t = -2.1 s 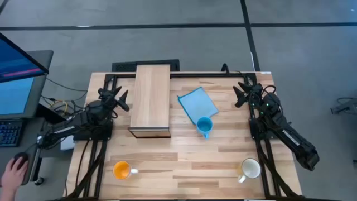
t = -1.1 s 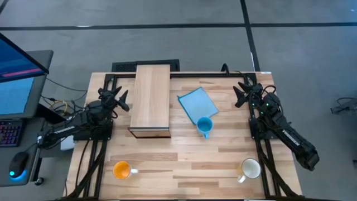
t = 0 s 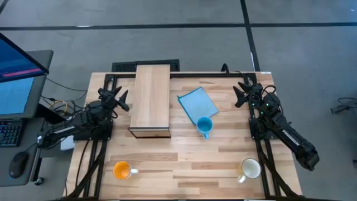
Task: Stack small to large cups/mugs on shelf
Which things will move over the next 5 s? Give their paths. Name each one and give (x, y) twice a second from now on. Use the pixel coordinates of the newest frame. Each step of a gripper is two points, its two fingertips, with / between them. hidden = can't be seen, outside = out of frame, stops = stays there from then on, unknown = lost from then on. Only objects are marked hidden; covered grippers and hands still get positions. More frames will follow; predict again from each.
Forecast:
robot's right gripper: (233, 86)/(238, 82) (233, 86)/(238, 82) (233, 86)/(238, 82) (233, 86)/(238, 82) (233, 86)/(238, 82) (235, 85)/(239, 80) (236, 88)/(239, 84) (246, 111)/(249, 108) (239, 119)/(242, 118) (227, 118)/(230, 117) (220, 114)/(224, 114)

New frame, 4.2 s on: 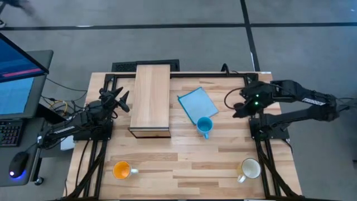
blue mug: (205, 127) (205, 127) (205, 127) (205, 127) (205, 127) (205, 127) (205, 127) (205, 127) (203, 125) (198, 120) (191, 101)
robot's right gripper: (232, 117)/(235, 116) (224, 117)/(229, 116) (217, 117)/(221, 117) (209, 122)/(213, 122) (209, 124)/(213, 124) (209, 125)/(213, 125) (208, 122)/(211, 121) (208, 122)/(211, 121) (207, 120)/(207, 120) (200, 114)/(200, 114) (194, 92)/(194, 92)

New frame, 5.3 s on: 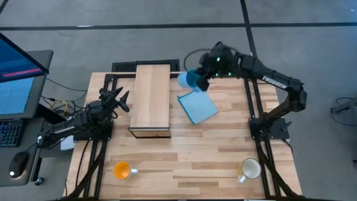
blue mug: (189, 80) (181, 57) (162, 67) (161, 79) (168, 82) (163, 81) (162, 81) (161, 81) (159, 81) stops
robot's right gripper: (194, 71)/(194, 70) (187, 50)/(188, 49) (165, 59)/(165, 58) (162, 70)/(162, 69) (168, 74)/(168, 74) (163, 74)/(163, 73) (162, 74)/(162, 73) (162, 74)/(162, 73) (159, 73)/(159, 72) stops

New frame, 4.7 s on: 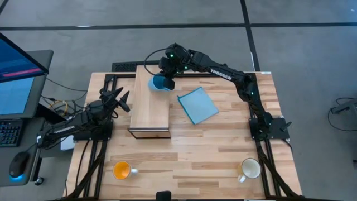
blue mug: (158, 83) (159, 83) (159, 83) (159, 83) (158, 82) (157, 80) (157, 79) (156, 77) stops
robot's right gripper: (159, 75)/(159, 74) (159, 75)/(159, 73) (159, 75)/(159, 73) (158, 75)/(159, 72) (157, 75)/(157, 72) (155, 74)/(155, 70) (156, 72)/(156, 69) (156, 71)/(157, 68) (153, 77)/(154, 73) (154, 87)/(154, 83) (161, 84)/(161, 80)

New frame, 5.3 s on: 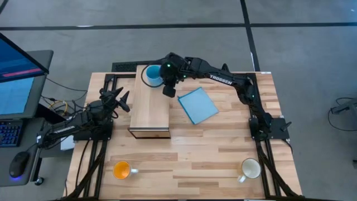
robot's right gripper: (162, 83)/(163, 80) (164, 79)/(165, 76) (165, 77)/(166, 73) (164, 76)/(165, 73) (164, 76)/(165, 72) (169, 84)/(169, 80) (189, 85)/(190, 81) (204, 76)/(206, 72) (220, 91)/(222, 88) (239, 116)/(240, 114) (242, 122)/(243, 120)

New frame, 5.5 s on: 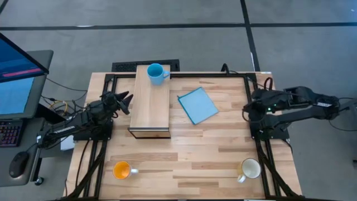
robot's left gripper: (129, 92)/(133, 95) (125, 88)/(129, 91) (118, 89)/(121, 93) (112, 109)/(117, 112) (111, 131)/(114, 136) (109, 147)/(114, 153) (112, 168)/(117, 174) (110, 169)/(117, 174) (110, 173)/(118, 175) (112, 171)/(119, 172) (117, 168)/(117, 168)

